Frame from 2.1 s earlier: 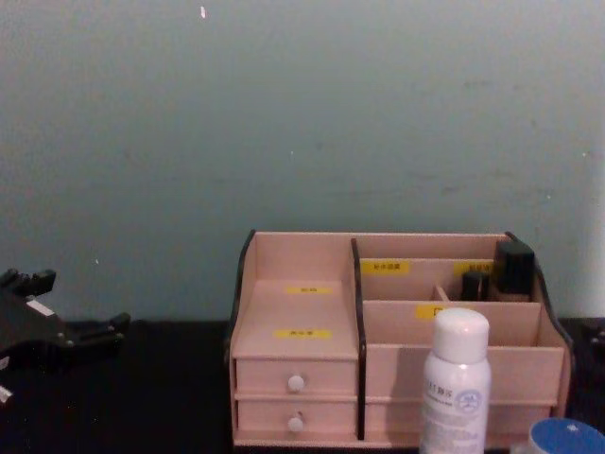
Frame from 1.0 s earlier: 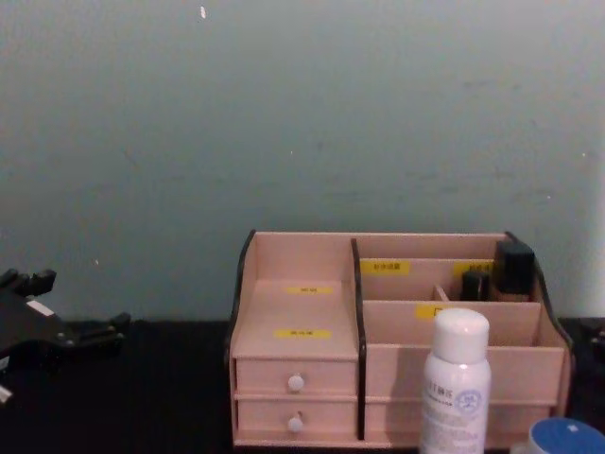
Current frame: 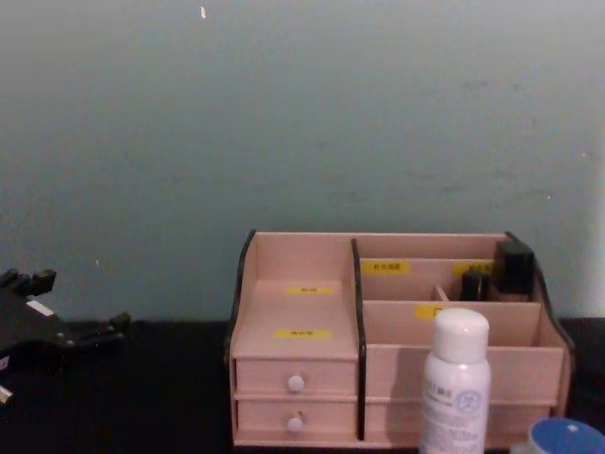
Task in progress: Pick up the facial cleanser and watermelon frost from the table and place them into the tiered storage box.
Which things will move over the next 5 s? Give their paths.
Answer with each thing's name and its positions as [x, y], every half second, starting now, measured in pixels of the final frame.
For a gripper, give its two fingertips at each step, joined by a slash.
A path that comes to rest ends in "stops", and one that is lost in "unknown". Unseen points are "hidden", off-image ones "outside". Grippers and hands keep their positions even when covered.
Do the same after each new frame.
white spray bottle: [456, 411] [456, 411] [456, 411] [456, 411] [456, 411] [456, 411] [456, 411] [456, 411] [456, 406] [456, 383] [457, 360]
robot's right gripper: outside [566, 376]/outside [513, 399]/[561, 333] [474, 420]/[517, 360] [452, 419]/[496, 366] [438, 420]/[483, 369] [425, 412]/[471, 364] [425, 412]/[471, 364] [430, 405]/[464, 369] [433, 400]/[461, 372] [438, 384]/[465, 355]

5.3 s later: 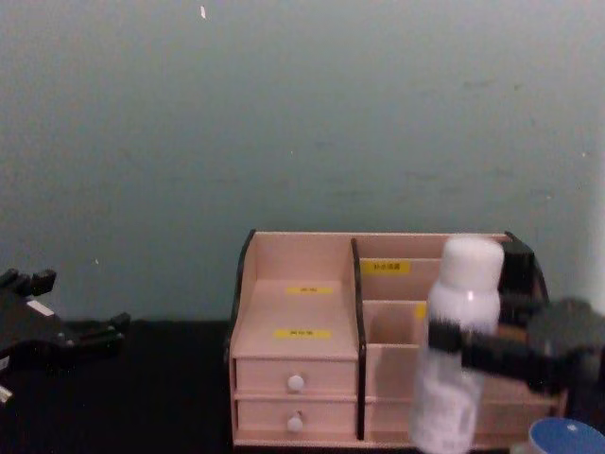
white spray bottle: [458, 346] [448, 298] [439, 250] [429, 201] [423, 208] [415, 218] [414, 238] [415, 256] [418, 266] [417, 269] [415, 271]
robot's right gripper: [437, 326]/[463, 301] [423, 214]/[453, 195] [419, 189]/[451, 173] [410, 189]/[442, 175] [403, 194]/[435, 180] [394, 205]/[425, 191] [393, 226]/[423, 211] [395, 247]/[426, 233] [402, 257]/[432, 242] [403, 256]/[433, 242] [393, 260]/[443, 237]

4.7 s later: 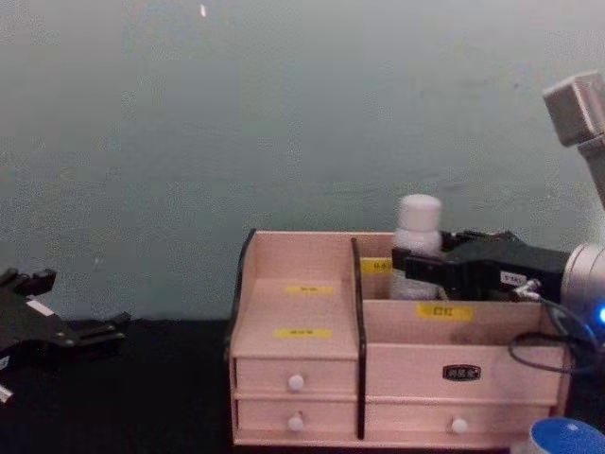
robot's right gripper: [400, 257]/[436, 240] [392, 261]/[444, 236] [401, 248]/[452, 221] [464, 245]/[512, 210] [532, 309]/[573, 267] [578, 411]/outside [582, 444]/outside [573, 440]/outside [568, 451]/outside outside outside

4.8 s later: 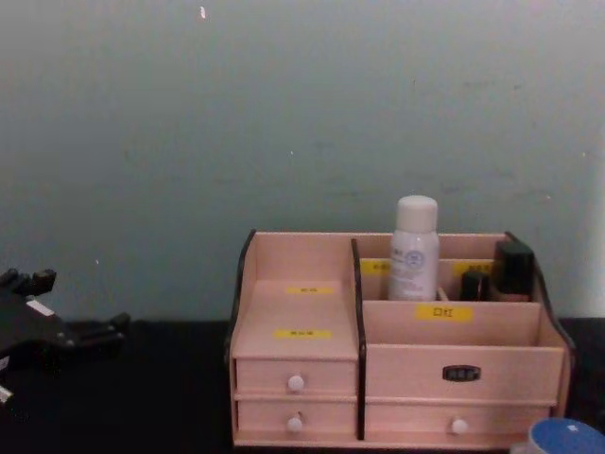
clear jar with blue lid: [562, 452] [562, 452] [562, 452] [562, 452] [562, 452] [561, 452] [559, 452] [553, 452] [508, 414] [442, 359] [386, 310]
robot's right gripper: outside outside outside outside outside/[601, 434] outside/[597, 437] outside/[596, 438] outside/[591, 424] [515, 407]/[537, 372] [443, 352]/[466, 320] [387, 300]/[413, 272]

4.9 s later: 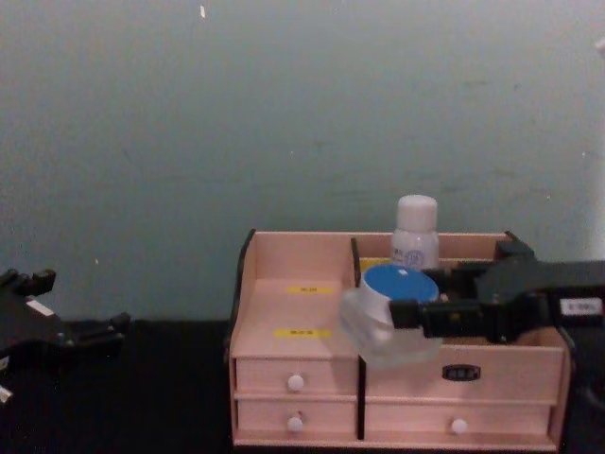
clear jar with blue lid: [392, 317] [360, 284] [335, 275] [311, 275] [306, 288] [302, 299] [302, 301] [304, 300] stops
robot's right gripper: [396, 309]/[421, 280] [363, 277]/[390, 251] [335, 269]/[363, 246] [310, 268]/[338, 245] [299, 286]/[327, 263] [297, 294]/[325, 272] [298, 295]/[326, 274] [298, 297]/[327, 276] [293, 303]/[334, 272] [295, 292]/[337, 262] [300, 258]/[343, 230]

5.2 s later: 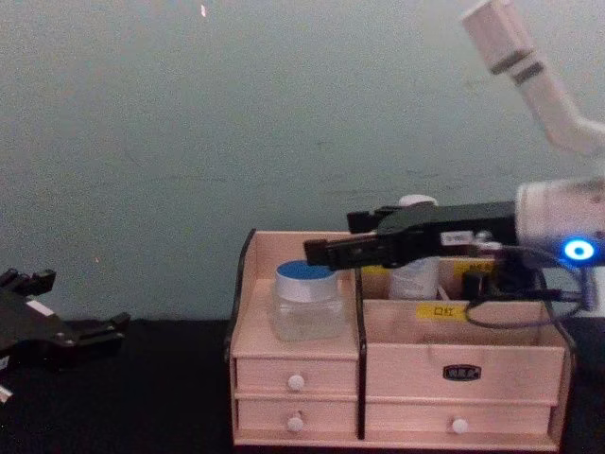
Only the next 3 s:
robot's right gripper: [310, 253]/[352, 223] [418, 291]/[448, 252] [581, 283]/outside outside outside stops

